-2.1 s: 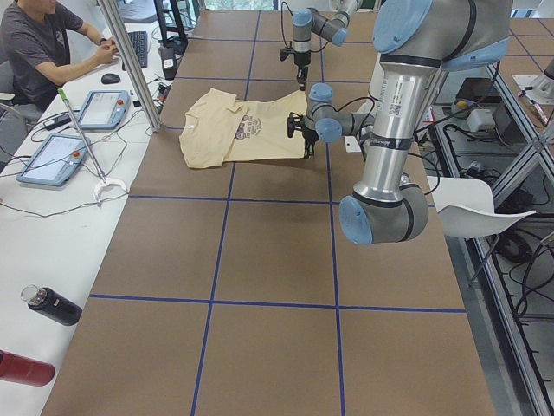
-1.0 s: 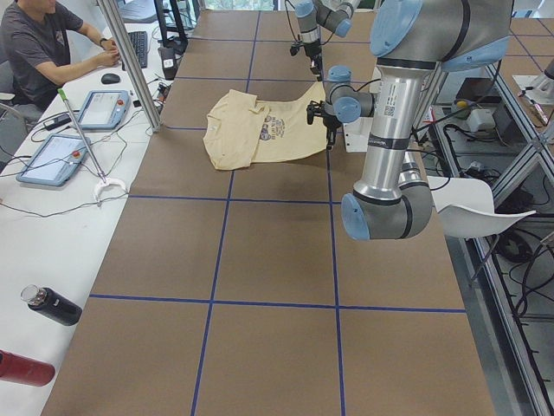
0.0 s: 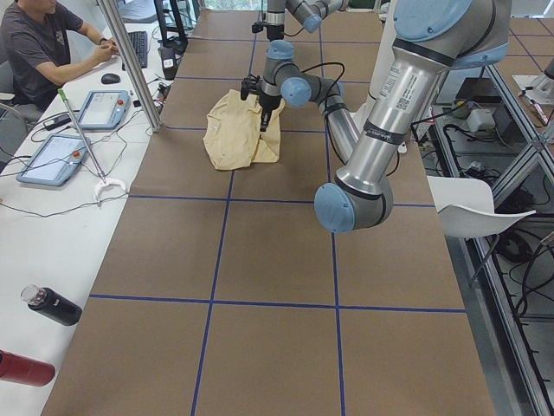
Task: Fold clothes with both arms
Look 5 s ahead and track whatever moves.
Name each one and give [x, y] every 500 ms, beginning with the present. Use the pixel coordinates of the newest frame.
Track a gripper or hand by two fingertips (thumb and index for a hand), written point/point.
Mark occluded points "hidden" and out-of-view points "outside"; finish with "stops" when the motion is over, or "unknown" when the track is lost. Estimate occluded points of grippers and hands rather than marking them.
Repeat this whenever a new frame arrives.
hand on the left: [112, 48]/[118, 49] [110, 45]/[116, 48] [109, 46]/[116, 48] [106, 47]/[113, 50] [101, 48]/[106, 53] [102, 48]/[107, 53] [108, 48]/[114, 52] [112, 48]/[118, 52] stops
robot's left gripper: [264, 131]/[264, 131] [234, 134]/[234, 134] [222, 141]/[222, 141] [217, 143]/[217, 143] [217, 145]/[217, 145] [222, 147]/[222, 147] [221, 149]/[221, 149] [218, 149]/[218, 149] [217, 151]/[219, 141] [217, 149]/[219, 132] [220, 145]/[223, 127]
robot's right gripper: [276, 70]/[276, 70] [249, 64]/[249, 64] [234, 70]/[234, 70] [228, 78]/[229, 78] [230, 83]/[230, 83] [233, 88]/[233, 88] [232, 87]/[232, 87] [230, 87]/[230, 87] [227, 89]/[231, 86] [228, 88]/[235, 82] [248, 92]/[256, 87]

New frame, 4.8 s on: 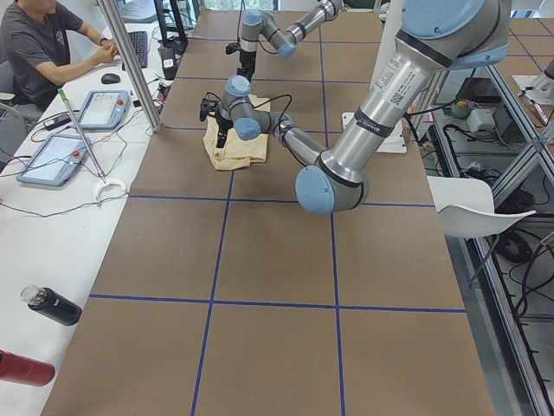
yellow T-shirt: [236, 131] [236, 131] [236, 131] [236, 131] [238, 131] [243, 131] [247, 131] stops
robot's right gripper: [241, 89]/[248, 83] [259, 101]/[266, 95] [262, 105]/[269, 98] [265, 104]/[267, 102] [268, 104]/[268, 104] [282, 105]/[282, 105] [289, 105]/[289, 105] [290, 106]/[290, 105] [288, 107]/[293, 100] [290, 112]/[296, 103] [291, 113]/[296, 105]

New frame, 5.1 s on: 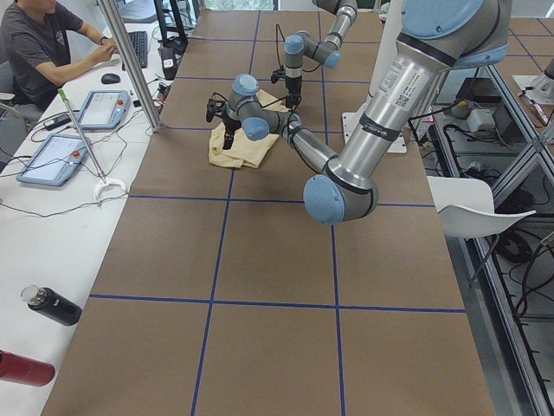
yellow T-shirt: [248, 131] [248, 131] [248, 131] [252, 130] [259, 130] [270, 130] [280, 130] stops
robot's left gripper: [225, 149]/[228, 131] [225, 149]/[228, 131] [225, 149]/[228, 131] [225, 149]/[228, 131] [225, 149]/[228, 131] [225, 151]/[228, 133] [225, 152]/[228, 134] [227, 150]/[230, 132] [247, 150]/[249, 131] [267, 155]/[266, 137] [268, 161]/[267, 144]
robot's right gripper: [291, 113]/[296, 105] [293, 114]/[296, 109] [294, 111]/[294, 111] [296, 108]/[296, 108] [312, 111]/[312, 110] [331, 114]/[331, 113] [337, 114]/[337, 114] [325, 113]/[328, 107] [294, 99]/[301, 92] [276, 88]/[284, 82] [274, 87]/[282, 81]

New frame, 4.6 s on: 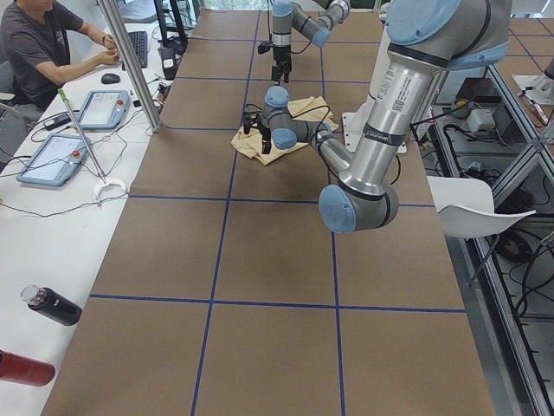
yellow T-shirt: [284, 130] [284, 130] [284, 130] [284, 130] [284, 130] [284, 130] [283, 129] [278, 131] [273, 133] stops
robot's left gripper: [268, 155]/[267, 138] [268, 161]/[267, 145] [268, 165]/[267, 150] [268, 165]/[266, 152] [267, 165]/[266, 154] [267, 159]/[267, 158] [264, 157]/[264, 157] [254, 156]/[254, 156] [235, 151]/[235, 150] [225, 144]/[225, 143] [218, 144]/[218, 141]

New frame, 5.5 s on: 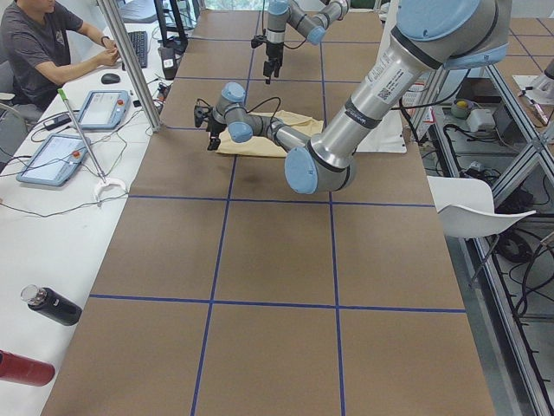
robot's left gripper: [211, 149]/[210, 134] [212, 153]/[213, 135] [219, 156]/[222, 137] [222, 159]/[224, 140] stops
robot's right gripper: [269, 84]/[276, 78] [271, 90]/[277, 83] [281, 103]/[284, 94] [289, 118]/[289, 105] [296, 126]/[294, 113] [298, 125]/[296, 111] [299, 124]/[297, 109] [300, 122]/[297, 108] [304, 123]/[301, 109] stops

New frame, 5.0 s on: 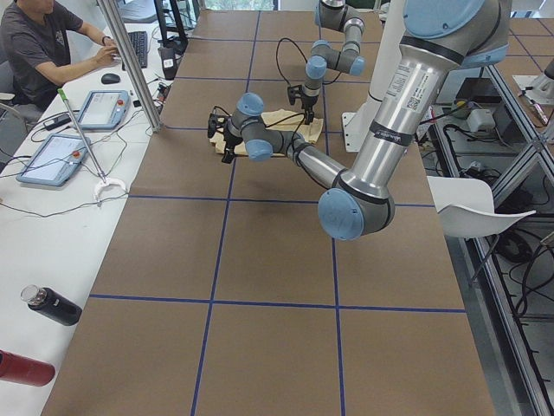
robot's right gripper: [307, 123]/[304, 109] [303, 119]/[300, 104] [299, 116]/[296, 101] [298, 112]/[295, 98] [298, 108]/[295, 94] [285, 109]/[281, 96] [271, 119]/[267, 106] [266, 121]/[261, 110] [263, 122]/[259, 112] [266, 125]/[263, 116] [267, 124]/[265, 119]

